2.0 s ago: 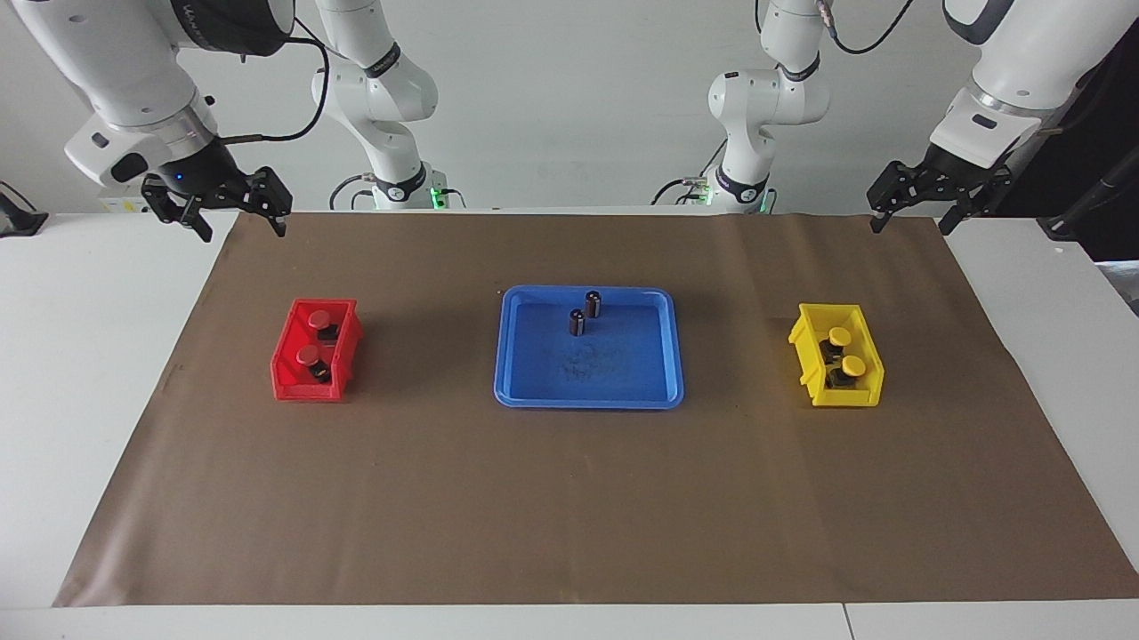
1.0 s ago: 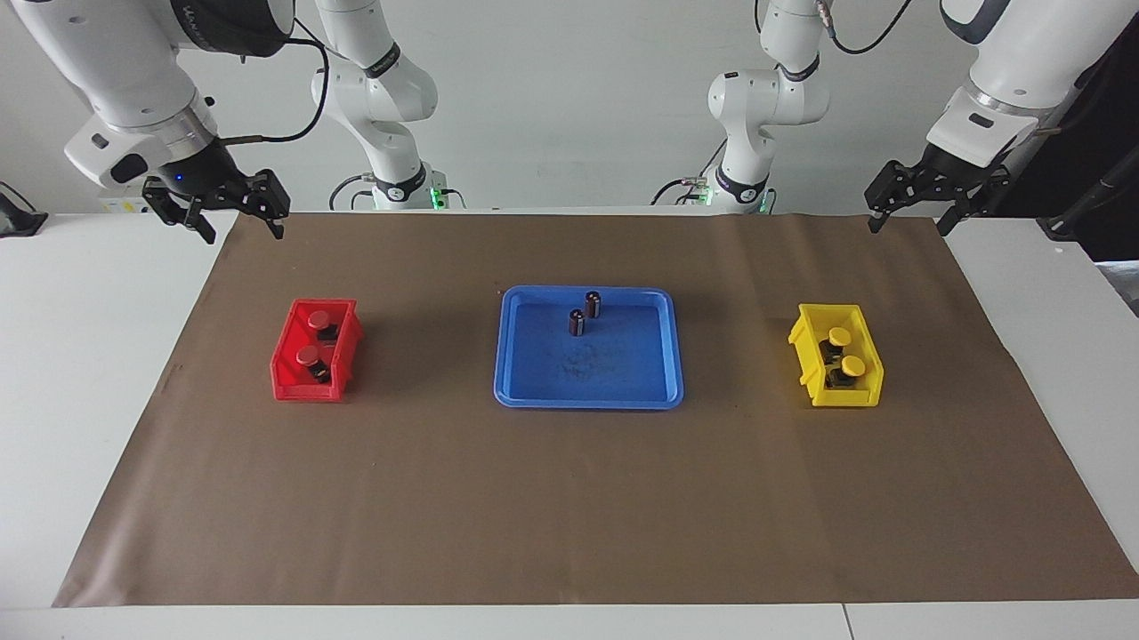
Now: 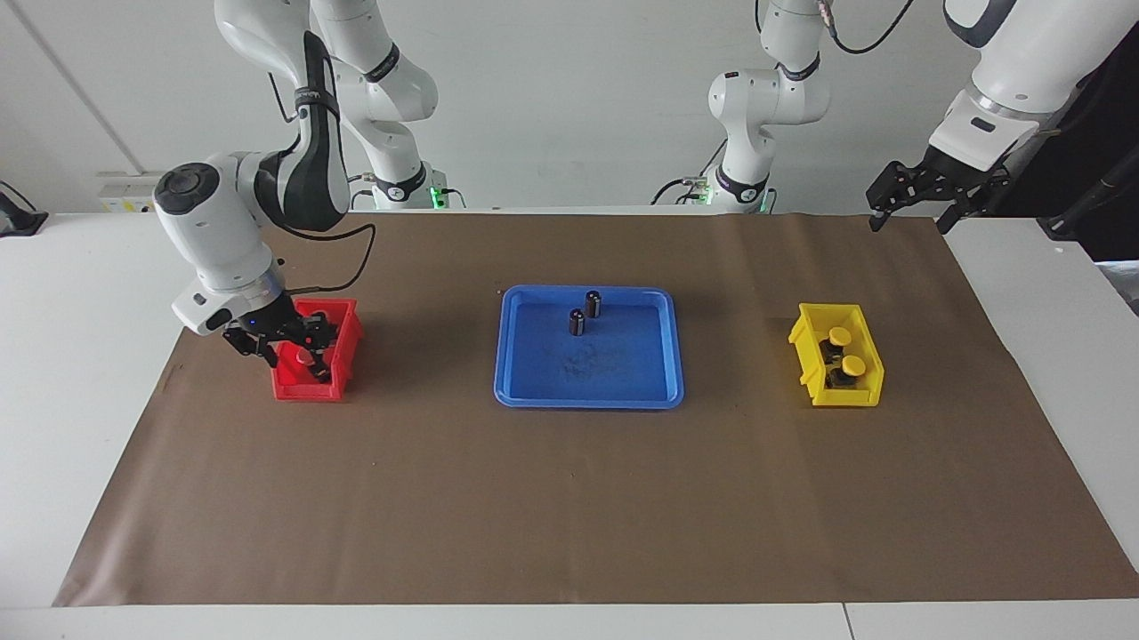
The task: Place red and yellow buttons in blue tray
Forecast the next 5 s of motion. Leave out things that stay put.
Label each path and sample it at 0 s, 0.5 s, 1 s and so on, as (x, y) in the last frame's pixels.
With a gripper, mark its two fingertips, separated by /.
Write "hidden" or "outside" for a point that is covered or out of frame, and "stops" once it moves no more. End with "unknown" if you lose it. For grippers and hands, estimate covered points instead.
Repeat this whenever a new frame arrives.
red push button: (313, 363) (313, 363) (313, 363) (313, 363) (310, 357) (330, 337) (493, 359) (585, 371) stops
robot's left gripper: (878, 227)/(941, 228) (882, 229)/(943, 229) (879, 228)/(941, 229) (879, 229)/(941, 229) (875, 252)/(935, 252) (865, 324)/(918, 322) (850, 361)/(891, 359) (843, 364)/(882, 362) (838, 371)/(876, 369) (842, 374)/(864, 373) (845, 369)/(867, 368)
robot's right gripper: (276, 364)/(317, 361) (284, 363)/(323, 361) (290, 360)/(325, 358) (291, 359)/(321, 357) (295, 355)/(318, 353) (307, 331)/(334, 329) (504, 343)/(529, 346) (574, 364)/(596, 367) (566, 362)/(589, 366) (477, 341)/(533, 350) (269, 309)/(326, 305)

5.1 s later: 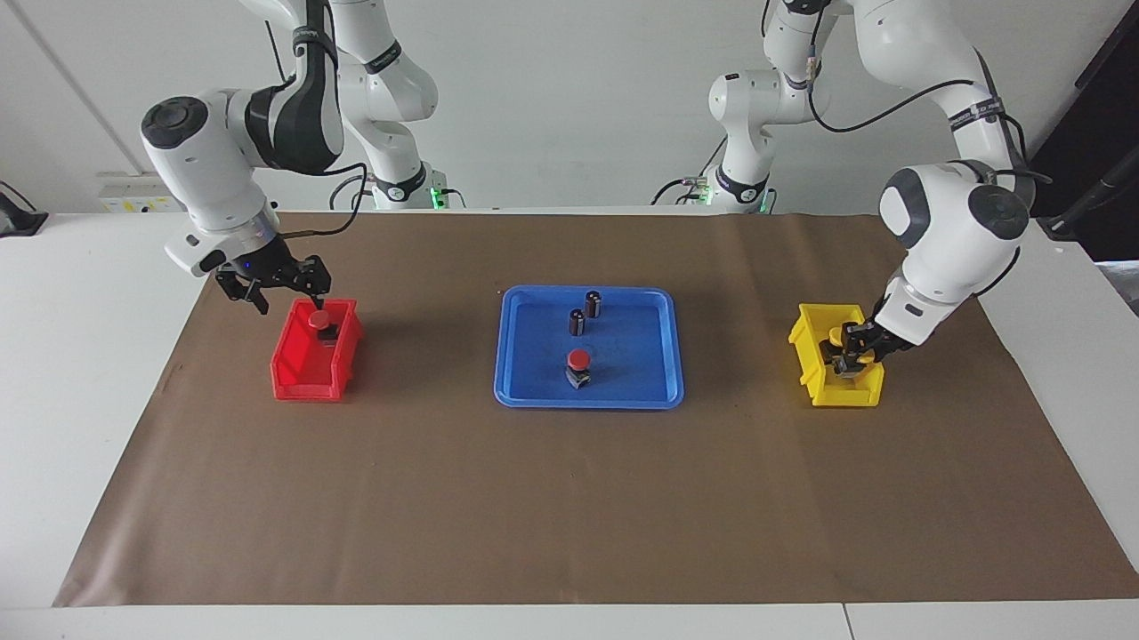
red push button: (324, 327) (324, 327) (324, 327) (324, 327) (324, 327) (301, 318) (428, 332) (512, 353) (527, 359) stops
yellow push button: (849, 363) (841, 327) (688, 332) (647, 358) (625, 364) (617, 363) stops
robot's left gripper: (852, 361)/(874, 360) (862, 321)/(887, 318) (683, 331)/(706, 327) (639, 358)/(660, 353) (615, 368)/(636, 362) (614, 362)/(652, 352) (777, 304)/(833, 300) (887, 254)/(947, 257) (877, 257)/(935, 260) (887, 264)/(945, 266) (854, 302)/(902, 304)
robot's right gripper: (268, 311)/(319, 307) (288, 324)/(331, 320) (295, 328)/(334, 325) (300, 328)/(335, 325) (308, 327)/(335, 325) (289, 319)/(313, 317) (391, 326)/(417, 325) (514, 348)/(537, 349) (519, 355)/(540, 356) (515, 360)/(543, 361) (427, 348)/(484, 356)

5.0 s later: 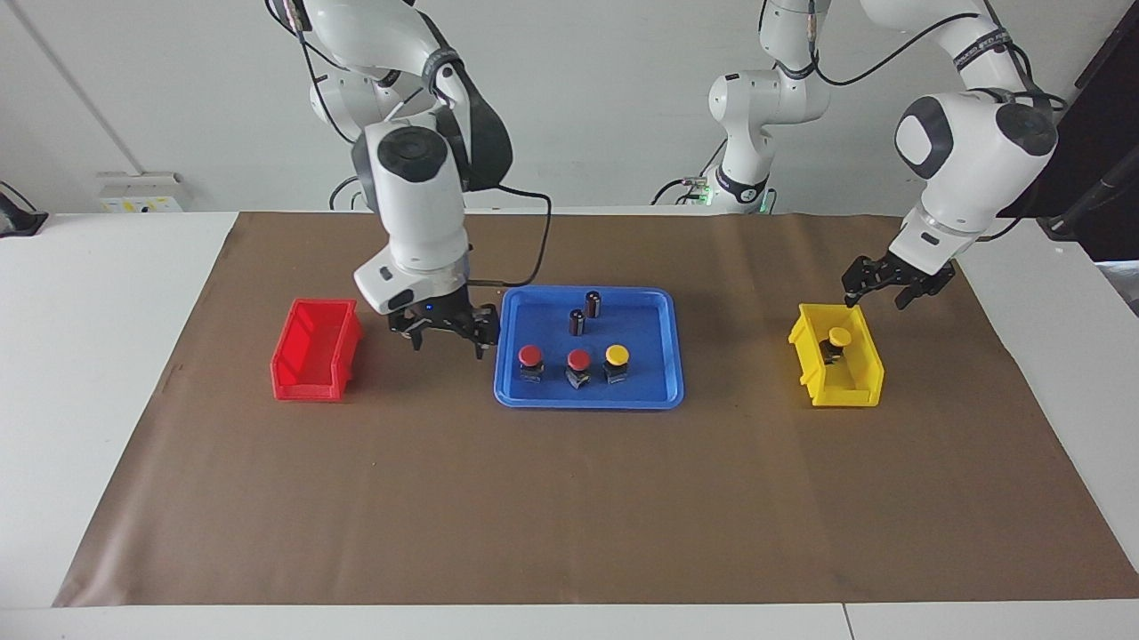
yellow push button: (835, 345) (835, 345) (835, 345) (835, 345) (837, 345) (792, 341) (725, 338) (675, 352) (657, 356) stops
robot's left gripper: (852, 305)/(899, 306) (830, 331)/(869, 331) (826, 336)/(863, 335) (824, 337)/(857, 336) (826, 343)/(852, 342) (867, 312)/(889, 311) (708, 332)/(730, 329) (663, 350)/(684, 348) (649, 352)/(670, 350) (642, 354)/(678, 351) (680, 326)/(733, 324)
robot's right gripper: (412, 345)/(470, 353) (241, 256)/(309, 264) (197, 227)/(264, 232) (203, 213)/(271, 217) stops

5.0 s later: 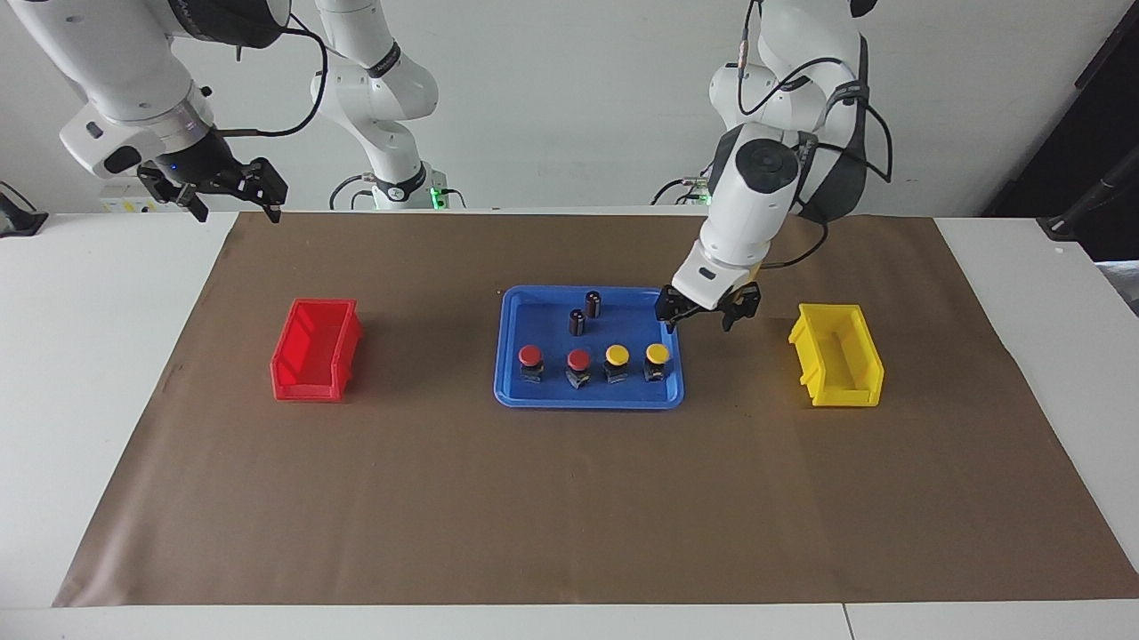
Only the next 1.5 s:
robot's left gripper: (673, 330)/(725, 328) (825, 277)/(882, 278) (869, 252)/(929, 256) (868, 248)/(930, 252)

